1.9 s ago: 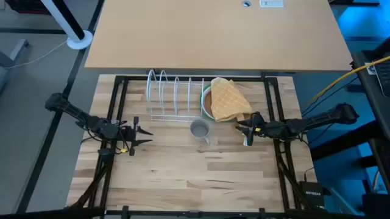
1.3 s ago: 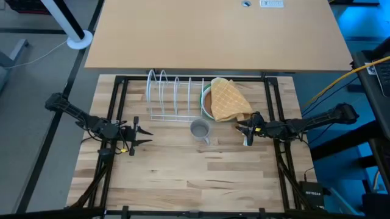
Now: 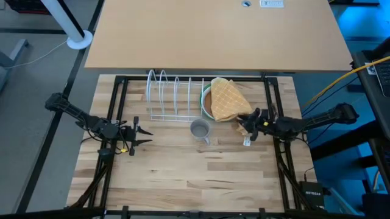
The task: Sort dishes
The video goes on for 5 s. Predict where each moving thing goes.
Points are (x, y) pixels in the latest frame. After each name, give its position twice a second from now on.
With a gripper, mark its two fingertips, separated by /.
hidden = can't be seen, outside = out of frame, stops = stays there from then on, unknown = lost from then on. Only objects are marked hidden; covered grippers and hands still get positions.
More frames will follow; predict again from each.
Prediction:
yellow checked towel: (231, 103) (231, 103) (231, 103) (231, 103) (230, 105) (229, 108) (231, 138) (233, 153) stops
robot's right gripper: (237, 119)/(238, 115) (235, 115)/(237, 111) (227, 117)/(230, 110) (223, 121)/(225, 113) (218, 117)/(219, 113) (217, 116)/(217, 116) (220, 139)/(220, 139) (219, 149)/(219, 149) (217, 153)/(219, 147) (225, 148)/(226, 140) (223, 118)/(224, 111)

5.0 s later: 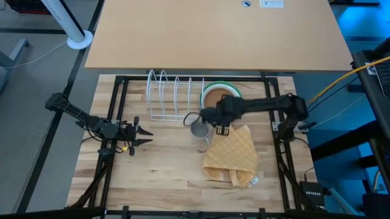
brown divided plate: (220, 103) (220, 103) (220, 103) (224, 101) (232, 98) (234, 91) (233, 71) (217, 72) (199, 78) (190, 85) (195, 93)
robot's right gripper: (223, 118)/(224, 111) (231, 115)/(232, 108) (231, 116)/(231, 109) (230, 115)/(230, 111) (231, 114)/(231, 113) (234, 110)/(234, 110) (231, 94)/(231, 93) (201, 77)/(201, 77) (192, 88)/(192, 88) (185, 100)/(185, 100) (191, 106)/(191, 105)

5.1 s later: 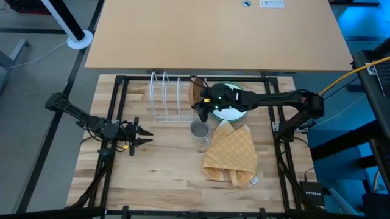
robot's right gripper: (192, 106)/(192, 106) (194, 104)/(195, 103) (197, 107)/(198, 105) (197, 106)/(200, 103) (196, 106)/(198, 102) (209, 105)/(211, 100) (227, 104)/(230, 100) (236, 95)/(240, 92) (236, 88)/(240, 85) stops

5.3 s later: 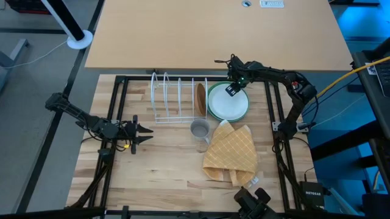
brown divided plate: (201, 99) (200, 100) (199, 100) (197, 100) (196, 101) (195, 101) stops
white plate: (228, 102) (227, 104) (226, 107) (225, 109) (224, 112) (222, 116) (220, 116) (224, 109) (225, 106) stops
green plate: (227, 102) (227, 104) (226, 106) (225, 108) (225, 112) (224, 116) (221, 117) (225, 113) (226, 109) stops
white wire dish rack: (179, 100) (178, 100) (177, 100) (176, 100) (175, 100) (174, 100) stops
robot's left gripper: (153, 132)/(153, 137) (153, 132)/(153, 137) (153, 132)/(153, 137) (153, 132)/(153, 137) (153, 132)/(153, 137) (153, 132)/(153, 137) (153, 132)/(153, 136) (153, 132)/(153, 136) (153, 132)/(153, 136) (153, 130)/(153, 135) (142, 114)/(142, 119)
robot's right gripper: (235, 89)/(238, 86) (234, 92)/(237, 89) (232, 97)/(234, 95) (229, 100)/(232, 97) (228, 103)/(230, 101) (230, 104)/(231, 103) (229, 104)/(229, 104) (232, 95)/(232, 94) (232, 91)/(232, 90) (231, 89)/(231, 88) (229, 87)/(229, 87)

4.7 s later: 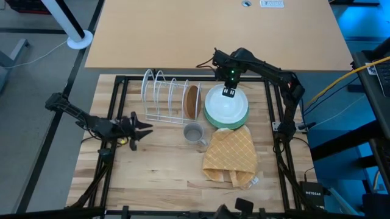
robot's left gripper: (152, 126)/(153, 130) (139, 112)/(139, 117) (167, 103)/(168, 108) (199, 103)/(200, 107) (205, 99)/(207, 104) (206, 99)/(209, 106) (206, 98)/(209, 105) (207, 95)/(210, 102) (214, 96)/(216, 103) (214, 97)/(216, 103) (215, 99)/(215, 99)
robot's right gripper: (230, 87)/(230, 87) (228, 89)/(228, 88) (228, 88)/(228, 87) (227, 91)/(227, 90) (225, 94)/(225, 93) (223, 95)/(223, 94) (223, 93)/(223, 92) (223, 93)/(223, 92) (222, 94)/(222, 93) stops

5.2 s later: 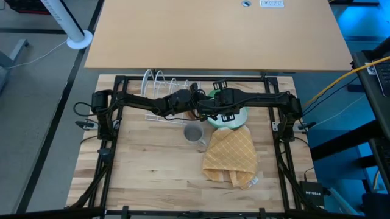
brown divided plate: (192, 102) (192, 102) (192, 102) (192, 102) (192, 102) (192, 102) (192, 102) (192, 103) (191, 104) (192, 108) (194, 111)
white plate: (227, 109) (228, 108) (228, 102) (227, 93) (226, 85) (220, 71) (196, 63) (193, 66) (188, 72) (189, 83) (190, 90)
white wire dish rack: (171, 99) (171, 99) (171, 99) (171, 99) (171, 99) (171, 99) (171, 99) (171, 99) (171, 100) (172, 104) (173, 107)
gray mug: (194, 133) (194, 133) (194, 133) (194, 133) (194, 133) (194, 133) (194, 133) (194, 134) (193, 135) (193, 140) (194, 144)
robot's left gripper: (215, 99)/(215, 99) (215, 98)/(215, 98) (214, 93)/(214, 93) (211, 85)/(211, 85) (210, 74)/(210, 74) (204, 64)/(204, 64) (184, 60)/(184, 60) (183, 63)/(183, 63) (178, 71)/(178, 71) (178, 83)/(178, 83) (179, 91)/(179, 91)
robot's right gripper: (223, 99)/(222, 95) (223, 101)/(222, 95) (224, 91)/(222, 85) (225, 86)/(224, 79) (228, 82)/(228, 76) (233, 83)/(236, 76) (231, 101)/(233, 93) (232, 109)/(234, 101) (235, 112)/(236, 105) (232, 112)/(234, 105) (229, 113)/(231, 105)

